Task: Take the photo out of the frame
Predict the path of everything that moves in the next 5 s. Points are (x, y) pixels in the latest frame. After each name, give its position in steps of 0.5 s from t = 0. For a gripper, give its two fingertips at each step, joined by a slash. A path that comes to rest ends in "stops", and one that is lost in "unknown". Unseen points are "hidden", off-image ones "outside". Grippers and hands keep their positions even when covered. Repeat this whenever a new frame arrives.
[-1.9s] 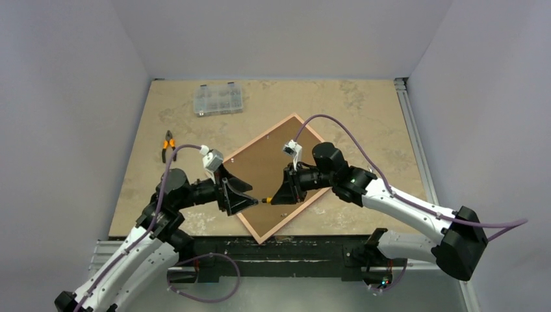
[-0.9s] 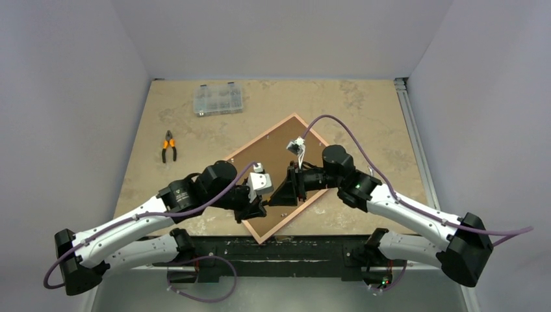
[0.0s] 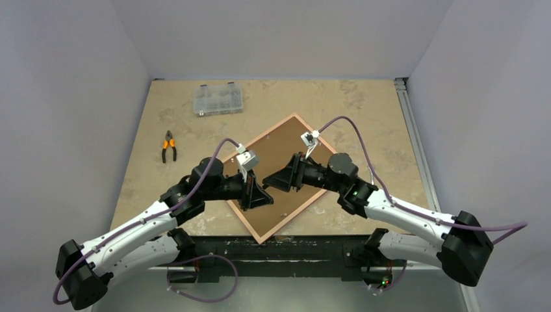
robot's left gripper: (273, 199)/(273, 200) (262, 188)/(272, 197) (209, 183)/(228, 173) (217, 196)/(227, 186) (216, 191)/(222, 185) stops
robot's right gripper: (263, 180)/(268, 178) (261, 174)/(262, 174) (247, 169)/(250, 168) (232, 179)/(234, 177) (226, 180)/(228, 179) (225, 181)/(227, 179) (224, 182)/(226, 180) (220, 182)/(222, 179) (222, 185)/(224, 183) (224, 184)/(227, 182) (231, 174)/(234, 172)

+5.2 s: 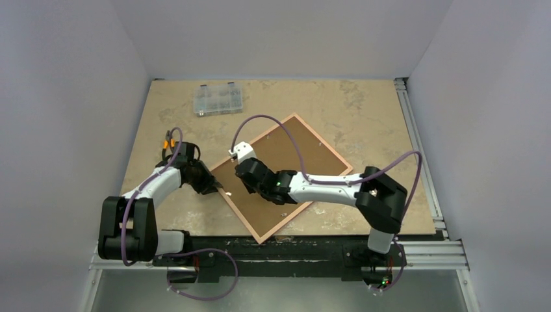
robot's left gripper: (218, 189)/(221, 186) (217, 190)/(221, 187) (217, 190)/(221, 187) (217, 190)/(221, 187) (218, 190)/(221, 187) (216, 192)/(223, 185) (226, 195)/(237, 188) (237, 208)/(249, 203) (233, 212)/(246, 205) (220, 223)/(233, 215) (229, 214)/(234, 212)
robot's right gripper: (246, 178)/(249, 176) (239, 183)/(241, 182) (224, 181)/(227, 179) (222, 181)/(224, 179) (221, 177)/(224, 175) (225, 175)/(227, 173) (288, 166)/(291, 165) (318, 185)/(321, 185) stops

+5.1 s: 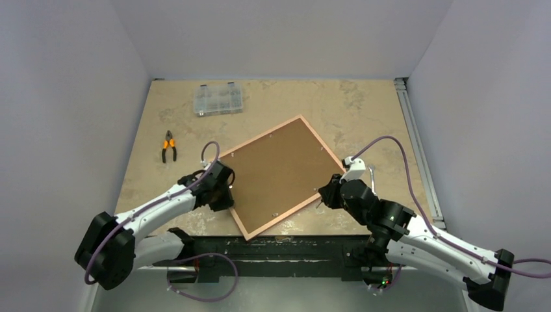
wooden picture frame: (276, 173) (274, 166) (269, 168) (269, 168) (270, 166) (271, 162) (271, 160) (271, 160) (273, 159) (274, 160) (275, 167)
robot's left gripper: (228, 207)/(233, 205) (216, 180)/(221, 180) (221, 198)/(233, 186) (261, 220)/(269, 205) (274, 212)/(278, 202) (267, 201)/(268, 200) (237, 207)/(252, 198) (259, 205)/(269, 189) (270, 201)/(274, 195) (258, 196)/(264, 192) (239, 191)/(246, 189)

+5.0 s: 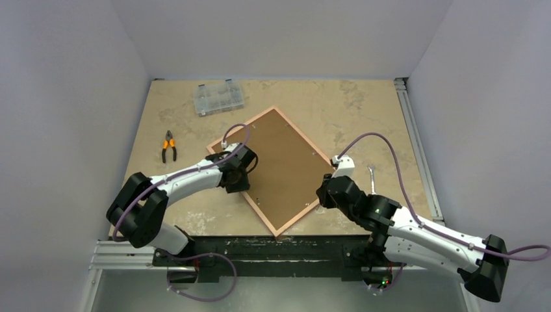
wooden picture frame: (275, 168) (263, 176) stops
small orange-handled screwdriver: (320, 204) (311, 203) (302, 204) (295, 204) hidden hidden hidden hidden hidden hidden hidden
robot's left gripper: (237, 190)/(243, 189) (221, 195)/(226, 194) (220, 212)/(238, 203) (227, 213)/(244, 205) (222, 197)/(237, 189) (221, 201)/(233, 196) (224, 200)/(228, 198) stops
robot's right gripper: (318, 191)/(321, 191) (307, 191)/(310, 190) (291, 192)/(294, 191) (295, 182)/(298, 181) (303, 151)/(306, 150) (293, 147)/(296, 145) (294, 146)/(297, 144) (294, 147)/(296, 146) stops

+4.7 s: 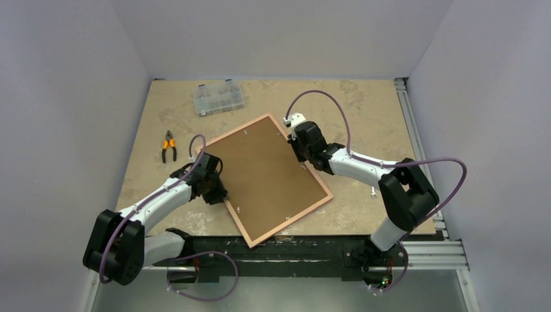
robot's right gripper: (297, 150)/(299, 149) (297, 150)/(300, 148) (297, 151)/(300, 150) (295, 151)/(297, 150) (289, 142)/(292, 141) (295, 146)/(297, 145) (298, 153)/(301, 152) (297, 150)/(300, 149) stops

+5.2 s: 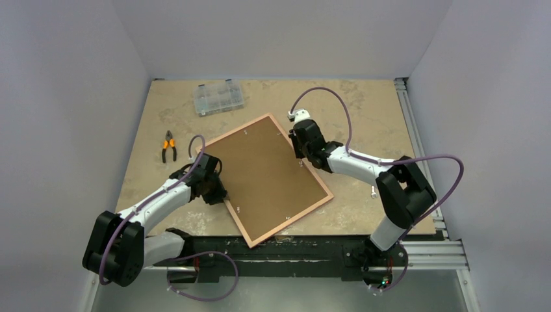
robot's right gripper: (297, 147)/(299, 146) (283, 125)/(286, 124) (270, 118)/(273, 117) (275, 112)/(278, 111) (273, 113)/(276, 112) (275, 116)/(277, 115) (279, 120)/(281, 118) (280, 122)/(282, 121) (278, 120)/(280, 118) (276, 122)/(278, 120) (270, 123)/(272, 122)

